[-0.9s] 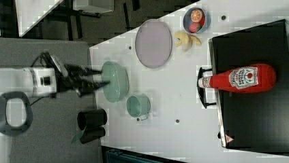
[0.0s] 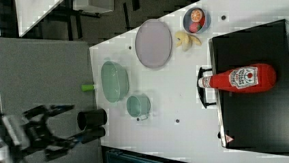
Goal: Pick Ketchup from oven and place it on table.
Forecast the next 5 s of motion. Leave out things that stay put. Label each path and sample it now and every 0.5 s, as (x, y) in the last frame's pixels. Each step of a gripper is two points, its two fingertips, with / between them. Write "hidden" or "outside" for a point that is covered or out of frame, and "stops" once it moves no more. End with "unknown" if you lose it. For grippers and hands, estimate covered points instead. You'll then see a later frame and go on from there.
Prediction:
red ketchup bottle: (241, 79) (241, 79) (241, 79) (241, 79) (243, 77) (245, 76) (230, 73) (208, 70) (181, 68) (127, 69) (127, 74)
black two-finger gripper: (75, 107)/(84, 137) (139, 89)/(150, 118) (189, 77)/(196, 109) (229, 69)/(230, 104) (233, 66)/(235, 97) (238, 64)/(240, 91) (223, 61)/(226, 88) (200, 58)/(205, 86) (172, 56)/(179, 84) (120, 62)/(132, 82) (121, 70)/(133, 85)

